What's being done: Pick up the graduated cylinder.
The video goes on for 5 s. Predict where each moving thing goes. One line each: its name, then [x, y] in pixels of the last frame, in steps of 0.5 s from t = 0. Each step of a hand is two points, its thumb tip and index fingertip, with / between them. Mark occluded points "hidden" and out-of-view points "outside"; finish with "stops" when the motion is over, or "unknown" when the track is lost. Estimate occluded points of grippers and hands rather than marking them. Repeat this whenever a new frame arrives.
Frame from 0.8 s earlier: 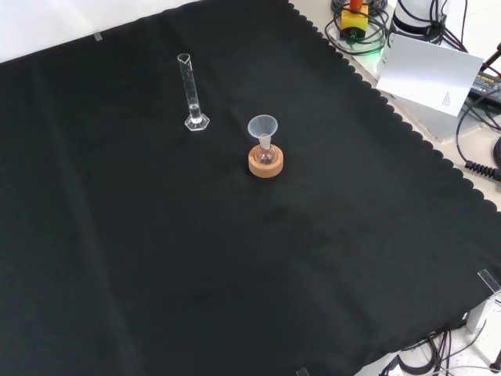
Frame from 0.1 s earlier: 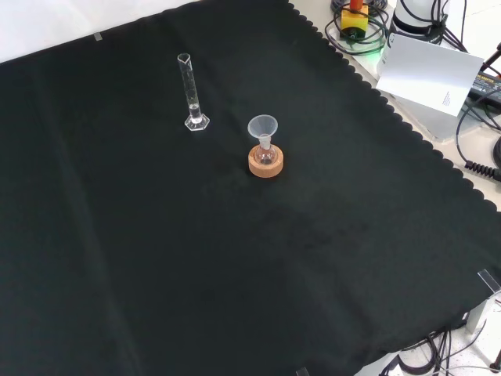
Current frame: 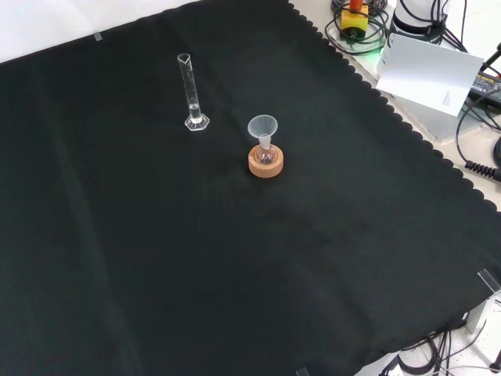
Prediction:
five-fingered robot hand: outside outside outside outside [207, 35]/[160, 23] [201, 20]/[155, 3] outside [207, 52]/[167, 47] [207, 60]/[165, 55] [206, 72]/[166, 69] [206, 79]/[166, 76]

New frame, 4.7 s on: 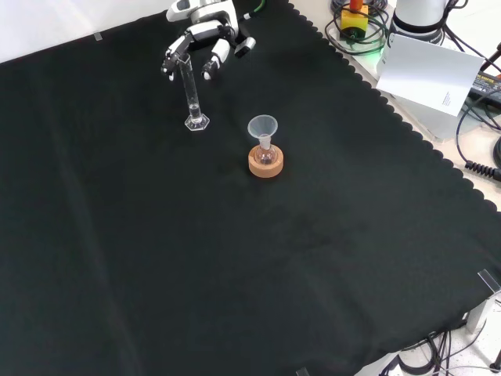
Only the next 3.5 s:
five-fingered robot hand: [206, 77]/[167, 74] [205, 80]/[166, 77] [205, 84]/[166, 81] [204, 87]/[165, 85] [205, 95]/[170, 94] [203, 98]/[176, 99] [203, 94]/[180, 96] [203, 90]/[184, 92]

